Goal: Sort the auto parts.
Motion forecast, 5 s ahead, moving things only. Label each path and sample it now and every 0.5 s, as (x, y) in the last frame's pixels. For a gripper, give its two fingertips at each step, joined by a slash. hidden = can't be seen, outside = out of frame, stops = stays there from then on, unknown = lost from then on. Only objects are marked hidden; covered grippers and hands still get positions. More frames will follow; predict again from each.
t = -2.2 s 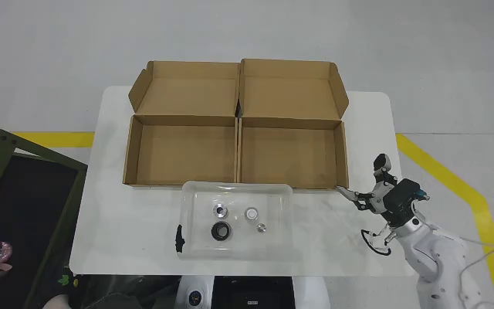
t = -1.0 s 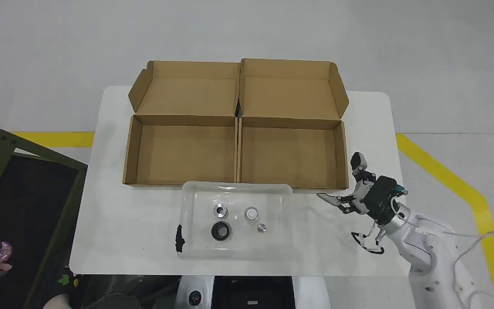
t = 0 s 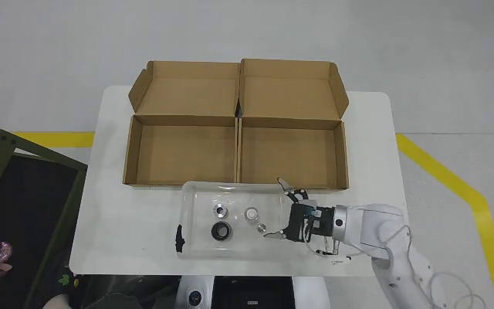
white plastic dropper bottle: (252, 214) (252, 214) (252, 214) (250, 216) (249, 217) (247, 208) (246, 198) (245, 187) (249, 168) (252, 147) (256, 134)
robot's right gripper: (265, 238)/(275, 181) (252, 249)/(256, 193) (247, 250)/(249, 196) (243, 234)/(245, 199) (242, 224)/(243, 209) (236, 227)/(235, 210) (233, 217)/(233, 198) (238, 197)/(240, 177) (241, 176)/(245, 157) (241, 152)/(246, 136) (249, 135)/(255, 123)

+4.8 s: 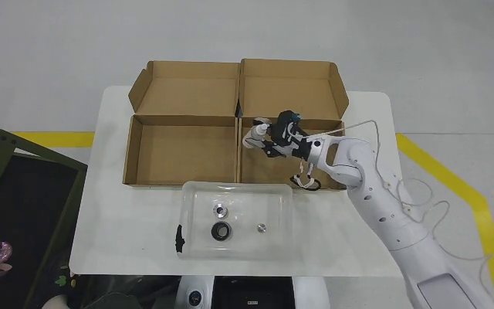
robot's right gripper: (246, 138)/(252, 125) (250, 134)/(256, 123) (250, 138)/(256, 127) (244, 149)/(262, 114) (247, 167)/(268, 117) (250, 208)/(265, 152) (257, 236)/(264, 181) (261, 249)/(263, 195) (258, 253)/(257, 200) (258, 248)/(257, 202) (258, 239)/(257, 210)

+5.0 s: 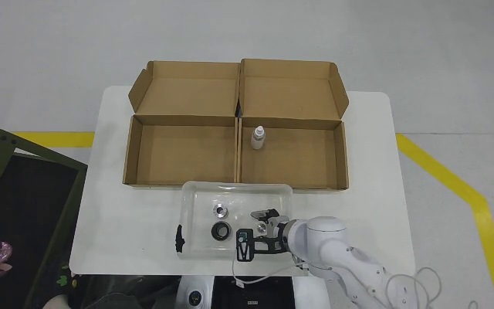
small silver-capped vial: (261, 228) (258, 227) (255, 225) (252, 215) (249, 198) (245, 182) (251, 171) (258, 161) (266, 151) hidden hidden
robot's right gripper: (258, 239)/(257, 210) (260, 233)/(259, 217) (255, 229)/(254, 221) (245, 219)/(245, 211) (238, 202)/(240, 193) (243, 188)/(246, 178) (253, 170)/(256, 161) (263, 156)/(266, 148) (265, 153)/(268, 145) (270, 153)/(273, 146) (271, 151)/(274, 145)

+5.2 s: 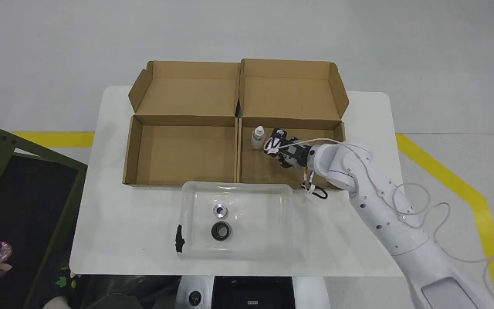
robot's right gripper: (271, 151)/(274, 145) (268, 158)/(276, 140) (267, 155)/(277, 133) (254, 174)/(262, 149) (224, 211)/(227, 183) (215, 220)/(216, 194) (219, 217)/(219, 192) (218, 219)/(218, 194) (218, 220)/(217, 195) (217, 220)/(216, 199) (211, 217)/(210, 202)

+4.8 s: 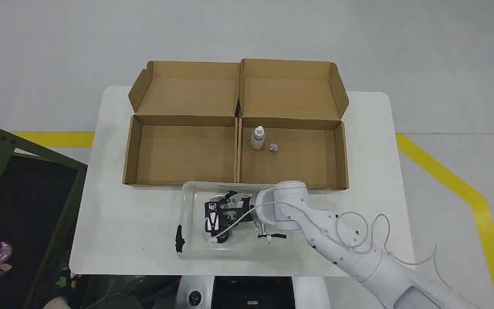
silver metal bushing: hidden hidden (212, 194) (214, 180) (213, 158) (214, 143) hidden hidden hidden hidden (216, 141)
robot's right gripper: (214, 216)/(214, 202) (207, 215)/(207, 199) (205, 205)/(206, 187) (207, 188)/(210, 170) (205, 165)/(210, 148) (203, 145)/(209, 131) (206, 141)/(212, 129) (208, 143)/(213, 131) (202, 145)/(209, 126) (191, 166)/(196, 141) (194, 213)/(197, 178)

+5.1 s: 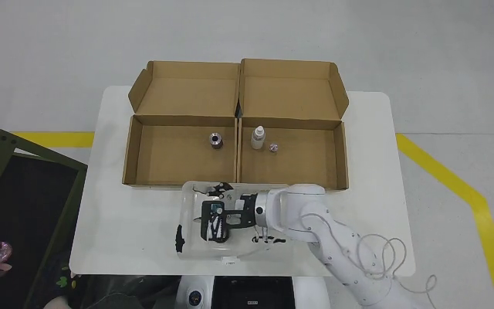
black bearing ring: (221, 233) (221, 233) (221, 233) (219, 233) (213, 232) (206, 229) (203, 215) (204, 185) (204, 161) (204, 155) (207, 156)
robot's right gripper: (196, 221)/(198, 185) (206, 241)/(206, 205) (215, 249)/(214, 212) (215, 249)/(214, 213) (212, 244)/(210, 217) (204, 242)/(202, 219) (200, 228)/(200, 203) (198, 198)/(201, 172) (198, 170)/(203, 146) (198, 166)/(203, 145) (204, 166)/(208, 146)

